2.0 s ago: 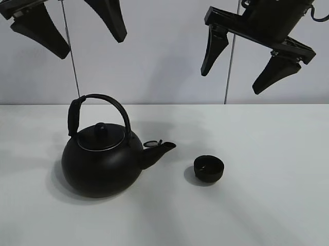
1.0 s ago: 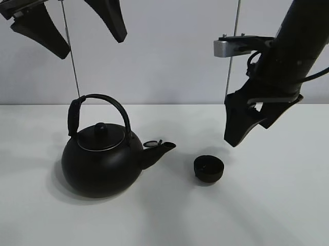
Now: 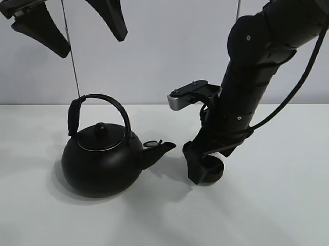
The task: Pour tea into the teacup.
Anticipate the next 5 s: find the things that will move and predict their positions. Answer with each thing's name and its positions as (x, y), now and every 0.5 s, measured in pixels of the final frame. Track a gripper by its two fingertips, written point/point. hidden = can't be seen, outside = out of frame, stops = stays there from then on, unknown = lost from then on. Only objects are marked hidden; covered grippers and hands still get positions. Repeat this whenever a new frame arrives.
small black teacup: (209, 169) (209, 169) (210, 166) (206, 158) (192, 171) (189, 177) stops
left gripper: (66, 55)/(122, 39) (67, 54)/(122, 39) (67, 54)/(122, 39) (67, 54)/(122, 38) (67, 54)/(122, 38) (67, 54)/(123, 38) (67, 54)/(123, 38) (67, 54)/(123, 38) (67, 54)/(123, 38) (67, 53)/(122, 38) (69, 49)/(112, 38)
right gripper: (195, 183)/(226, 156) (195, 180)/(222, 157) (200, 181)/(218, 162) (195, 172)/(215, 153) (181, 187)/(202, 166) (179, 193)/(198, 171) (177, 201)/(204, 172) (205, 150)/(244, 132) (209, 54)/(261, 71) (215, 57)/(268, 73) (214, 54)/(266, 70)

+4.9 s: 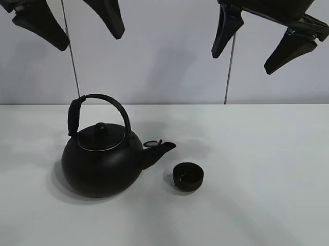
black teapot: (106, 156) (106, 156) (106, 156) (106, 156) (106, 156) (106, 156) (102, 155) (103, 152) (120, 144) (126, 137) (124, 137)
left gripper: (65, 49)/(119, 37) (79, 48)/(90, 40) (72, 99)/(77, 93) (84, 115)/(84, 109) (95, 115)/(94, 109) (94, 124)/(94, 114) (86, 134)/(87, 115) (87, 131)/(88, 112) (105, 121)/(110, 104) (113, 114)/(119, 95) (113, 116)/(121, 94)
right gripper: (215, 57)/(268, 73) (209, 41)/(259, 58) (206, 26)/(254, 43) (205, 19)/(252, 37) stops

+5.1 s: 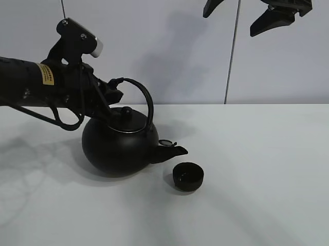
black teapot: (124, 138) (124, 137) (124, 136) (125, 136) (125, 136) (126, 137) (127, 137) (128, 138) (129, 138) (132, 136) (119, 132)
left gripper: (113, 117)/(122, 95) (114, 115)/(122, 93) (114, 114)/(123, 92) (115, 114)/(123, 92) (115, 115)/(124, 93) (116, 116)/(125, 93) (118, 117)/(128, 94) (120, 118)/(130, 94) (120, 117)/(130, 94) (122, 114)/(130, 93) (112, 107)/(108, 92)

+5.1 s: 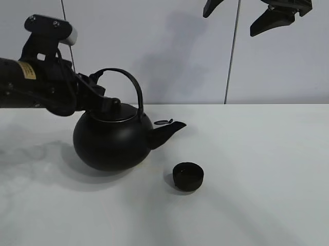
black teapot: (116, 132) (101, 147) (96, 153) (92, 159) (94, 160) (98, 159) (100, 163) (95, 165) (92, 168) stops
left gripper: (110, 106)/(104, 92) (93, 123)/(87, 105) (86, 130)/(81, 112) (81, 136)/(75, 117) (81, 137)/(77, 117) (83, 136)/(82, 114) (86, 138)/(89, 115) (84, 132)/(91, 111) (70, 137)/(86, 119) (64, 122)/(76, 113) (60, 88)/(64, 80)

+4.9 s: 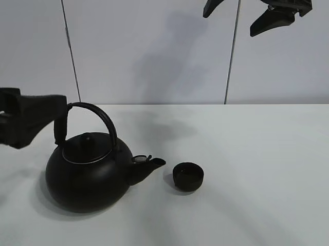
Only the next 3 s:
left gripper: (62, 108)/(66, 100) (54, 25)/(57, 16) (31, 12)/(84, 7) (51, 33)/(104, 25) (72, 54)/(124, 43) (67, 69)/(120, 60) (65, 74)/(118, 65)
right gripper: (205, 17)/(252, 35) (205, 17)/(252, 35) (205, 17)/(252, 35) (201, 28)/(250, 51) (197, 39)/(247, 67) (196, 50)/(246, 77) (196, 51)/(246, 77)

